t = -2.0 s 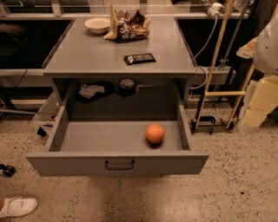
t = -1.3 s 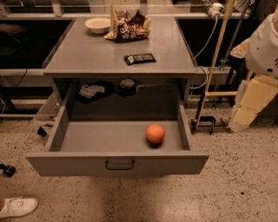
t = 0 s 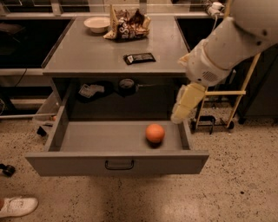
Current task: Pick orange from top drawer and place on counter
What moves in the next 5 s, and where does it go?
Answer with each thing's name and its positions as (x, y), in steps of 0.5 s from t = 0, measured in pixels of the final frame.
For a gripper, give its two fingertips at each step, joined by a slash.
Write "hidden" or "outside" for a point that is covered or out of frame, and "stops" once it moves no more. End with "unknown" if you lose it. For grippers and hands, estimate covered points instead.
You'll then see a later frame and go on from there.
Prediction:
robot gripper with yellow fingers: (175, 121)/(179, 62) (149, 120)/(154, 70) (141, 121)/(147, 76) (145, 125)/(152, 83) (155, 133)/(163, 92) (161, 138)/(170, 99) (160, 139)/(169, 99) (156, 144)/(161, 105) (153, 148)/(154, 110) (153, 146)/(154, 112) (150, 140)/(152, 119)

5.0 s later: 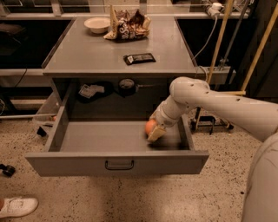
orange: (155, 129) (163, 119) (171, 110) (179, 98) (188, 81) (192, 68) (188, 64) (182, 55) (177, 47) (173, 46) (170, 56)
robot gripper with yellow fingers: (150, 140)/(152, 119) (158, 130)/(160, 110) (166, 121)/(169, 101) (173, 109)/(177, 89) (181, 92)/(186, 72) (185, 79)/(190, 59) (181, 74)/(185, 55) (175, 65)/(180, 46) (170, 57)/(175, 38) (166, 55)/(172, 37) (163, 65)/(169, 47)

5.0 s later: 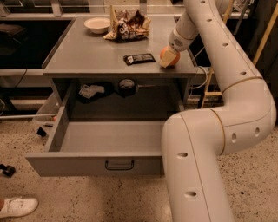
robot gripper with yellow fingers: (163, 65)/(169, 47) (163, 65)/(169, 47) (163, 65)/(169, 47) (162, 69)/(170, 41) (160, 73)/(172, 36) (165, 61)/(177, 21) (172, 43)/(184, 3) (171, 47)/(183, 6) (175, 53)/(186, 6) (189, 46)/(194, 5) (206, 38)/(208, 0)

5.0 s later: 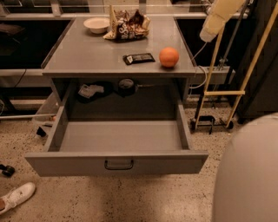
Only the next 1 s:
robot gripper with yellow fingers: (206, 38)/(208, 0) (214, 39)/(217, 0) (214, 40)/(218, 0)

